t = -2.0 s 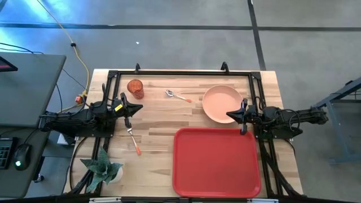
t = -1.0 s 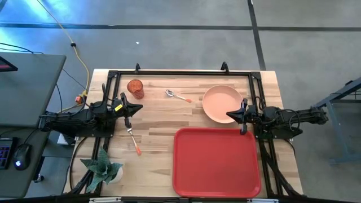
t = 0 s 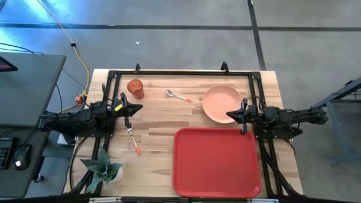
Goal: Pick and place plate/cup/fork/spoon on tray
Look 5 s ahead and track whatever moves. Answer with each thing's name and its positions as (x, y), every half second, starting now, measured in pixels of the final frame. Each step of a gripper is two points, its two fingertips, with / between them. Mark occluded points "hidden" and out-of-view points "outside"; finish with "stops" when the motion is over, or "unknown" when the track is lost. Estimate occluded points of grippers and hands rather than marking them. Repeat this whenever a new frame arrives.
robot's left gripper: (143, 106)/(143, 106) (143, 106)/(143, 106) (143, 106)/(143, 106) (143, 106)/(143, 106) (142, 104)/(142, 104) (142, 101)/(142, 101) (157, 101)/(157, 101) (185, 95)/(188, 100) (205, 90)/(208, 96) (208, 86)/(212, 91) (205, 92)/(208, 97)
robot's right gripper: (226, 113)/(226, 113) (226, 113)/(226, 113) (226, 113)/(226, 113) (226, 113)/(226, 113) (228, 108)/(228, 108) (223, 113)/(223, 113) (222, 105)/(222, 105) (226, 95)/(226, 95) (231, 89)/(236, 87) stops

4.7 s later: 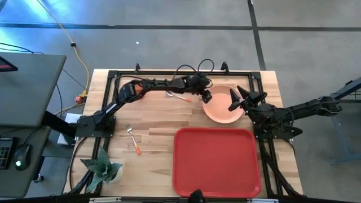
pink plate: (223, 104) (224, 106) (224, 108) (214, 117) (213, 116) (210, 127) (214, 150) (217, 166) (213, 164) stops
robot's left gripper: (206, 88)/(210, 93) (205, 96)/(207, 100) (205, 98)/(207, 101) (205, 100)/(205, 100) (205, 97)/(205, 97) (208, 102)/(208, 102) (214, 130)/(214, 130) (216, 139)/(216, 140) (215, 138)/(215, 141) (213, 137)/(212, 140) (204, 134)/(203, 135)
robot's right gripper: (230, 89)/(237, 86) (232, 88)/(238, 85) (232, 88)/(238, 85) (231, 89)/(237, 86) (231, 89)/(238, 85) (231, 89)/(238, 85) (231, 89)/(237, 85) (231, 88)/(238, 85) (232, 88)/(238, 85) (230, 90)/(235, 86) (226, 94)/(231, 90)

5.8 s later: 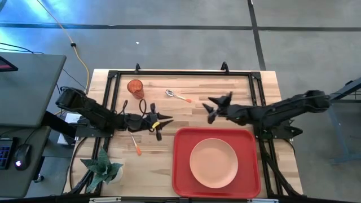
robot's left gripper: (173, 118)/(174, 120) (173, 119)/(173, 122) (167, 114)/(167, 116) (163, 105)/(164, 107) (161, 102)/(162, 104) (160, 102)/(161, 104) (161, 104)/(162, 106) stops
robot's right gripper: (202, 104)/(208, 98) (185, 105)/(190, 99) (174, 104)/(179, 98) (171, 93)/(176, 88) (177, 91)/(182, 87) (176, 92)/(181, 88) (177, 91)/(183, 87) (175, 101)/(179, 97) (179, 92)/(181, 88) (182, 94)/(184, 90) (180, 92)/(181, 88)

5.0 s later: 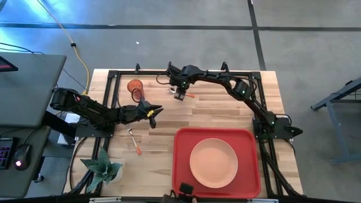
robot's left gripper: (162, 107)/(163, 109) (161, 104)/(163, 106) (160, 103)/(161, 104) (159, 103)/(160, 104) (160, 104)/(161, 106) (159, 105)/(160, 107) (159, 114)/(160, 115) (158, 115)/(159, 117) (165, 115)/(166, 118) (170, 98)/(173, 104) (169, 89)/(172, 93)
robot's right gripper: (180, 92)/(181, 88) (183, 95)/(185, 92) (177, 89)/(177, 88) (166, 88)/(170, 85) (167, 86)/(171, 84) (180, 93)/(181, 91) (173, 94)/(173, 94) (162, 105)/(162, 105) (181, 107)/(181, 107) (185, 110)/(185, 110) (187, 104)/(187, 104)

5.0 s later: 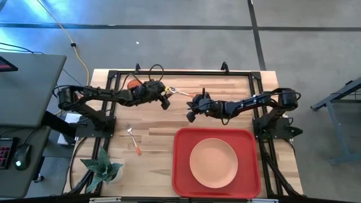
robot's left gripper: (169, 89)/(172, 93) (175, 88)/(178, 93) (175, 87)/(178, 91) (173, 82)/(176, 85) (173, 81)/(176, 85) (170, 80)/(173, 83) (170, 79)/(172, 84) (170, 83)/(172, 87) (168, 83)/(170, 88) (168, 87)/(170, 91) (168, 90)/(170, 94)
robot's right gripper: (187, 104)/(187, 104) (185, 110)/(185, 109) (187, 112)/(187, 112) (187, 112)/(187, 112) (188, 112)/(188, 112) (188, 113)/(188, 113) (188, 116)/(188, 116) stops

